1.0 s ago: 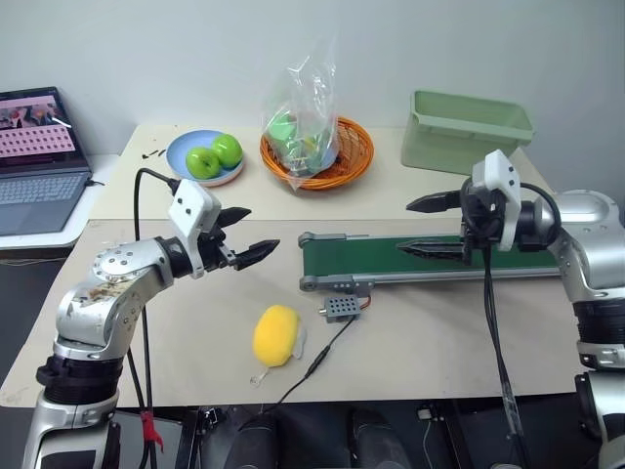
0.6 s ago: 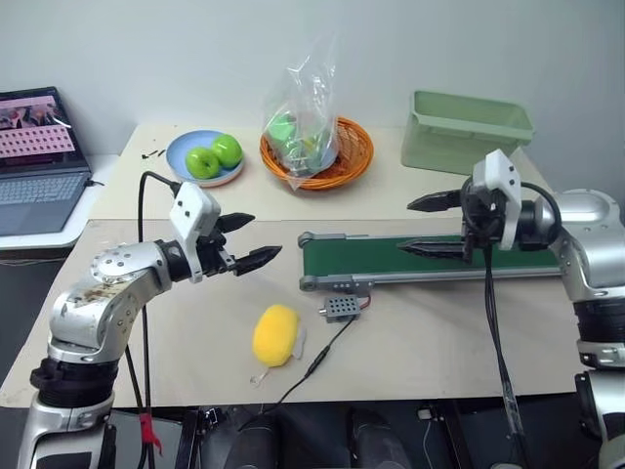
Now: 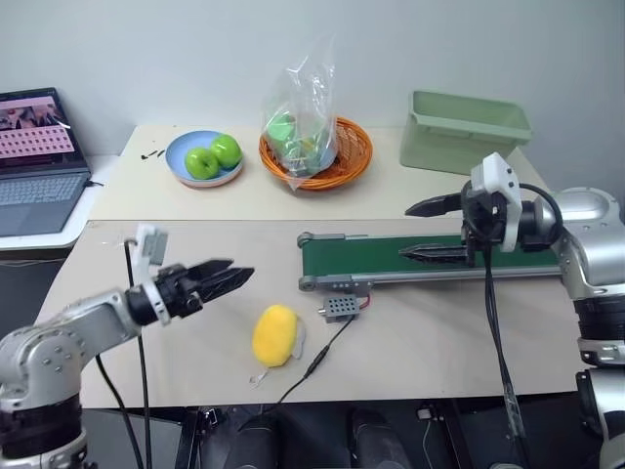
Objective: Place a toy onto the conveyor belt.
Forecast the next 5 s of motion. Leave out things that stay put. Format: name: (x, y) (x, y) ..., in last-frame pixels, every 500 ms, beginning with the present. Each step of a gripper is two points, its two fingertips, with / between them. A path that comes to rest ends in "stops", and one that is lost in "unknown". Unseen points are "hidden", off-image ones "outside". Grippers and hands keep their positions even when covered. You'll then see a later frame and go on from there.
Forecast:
yellow plush toy: (277, 335) (278, 335) (282, 336) (286, 335) (283, 320) (289, 241) (320, 208) (331, 226) (342, 241) (364, 248) (396, 250)
left gripper: (234, 261)/(255, 270) (250, 311)/(254, 314) (267, 325)/(267, 328) (283, 337)/(279, 341) (277, 322)/(275, 327) (281, 248)/(278, 255) (312, 207)/(308, 219) (323, 223)/(319, 236) (329, 229)/(323, 248) (337, 218)/(331, 251) (316, 202)/(326, 249)
right gripper: (404, 213)/(398, 251) (407, 219)/(400, 257) (414, 218)/(404, 256) (420, 217)/(408, 255) (413, 225)/(408, 266) (413, 217)/(409, 258) (416, 211)/(409, 251) (420, 215)/(410, 256) (423, 218)/(412, 259) (425, 218)/(414, 259) (428, 216)/(417, 257)

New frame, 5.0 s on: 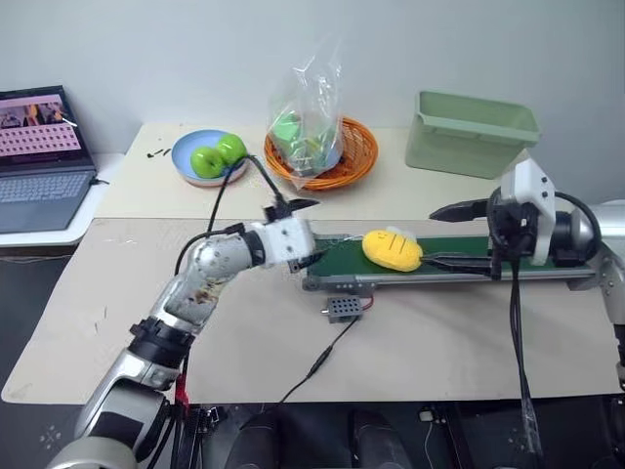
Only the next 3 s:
yellow plush toy: (393, 250) (440, 247) (501, 250) (545, 250) hidden hidden hidden
left gripper: (319, 202)/(328, 250) (268, 201)/(291, 237) (235, 184)/(268, 211) (245, 179)/(276, 208) (253, 175)/(283, 205) (255, 168)/(284, 198) (247, 182)/(278, 207)
right gripper: (429, 217)/(418, 258) (419, 205)/(407, 246) (406, 200)/(395, 238) (408, 199)/(396, 237) (409, 197)/(396, 235) (409, 190)/(396, 229) (408, 191)/(395, 230)

